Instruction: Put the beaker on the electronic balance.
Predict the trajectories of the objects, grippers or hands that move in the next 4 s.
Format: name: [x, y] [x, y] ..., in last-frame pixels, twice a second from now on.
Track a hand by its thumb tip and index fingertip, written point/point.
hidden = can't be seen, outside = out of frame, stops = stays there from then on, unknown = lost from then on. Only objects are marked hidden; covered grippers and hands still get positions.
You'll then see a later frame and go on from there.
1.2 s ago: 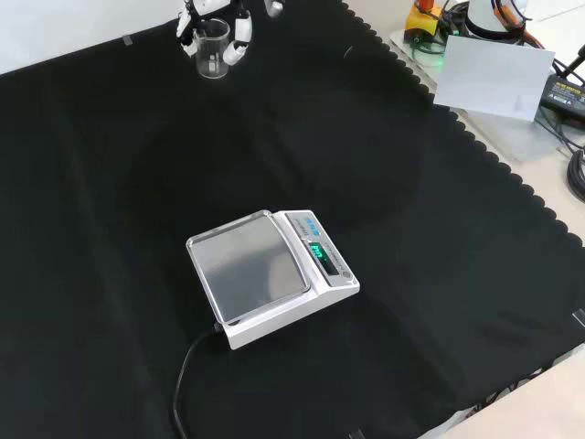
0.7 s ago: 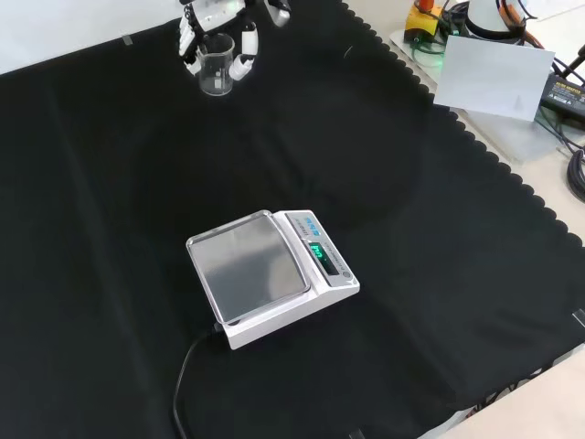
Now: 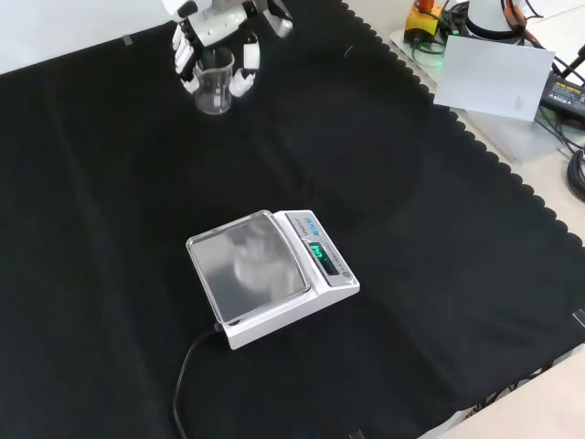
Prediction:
clear glass beaker: [214, 81] [224, 101] [232, 117] [234, 133] [245, 156] [257, 180] [273, 195] [267, 230] [261, 252]
white robot hand: [235, 91]/[194, 89] [246, 109]/[204, 111] [255, 125]/[212, 129] [258, 142]/[214, 145] [269, 163]/[225, 170] [282, 185]/[239, 197] [296, 197]/[255, 213] [290, 230]/[248, 248] [285, 252]/[243, 273]

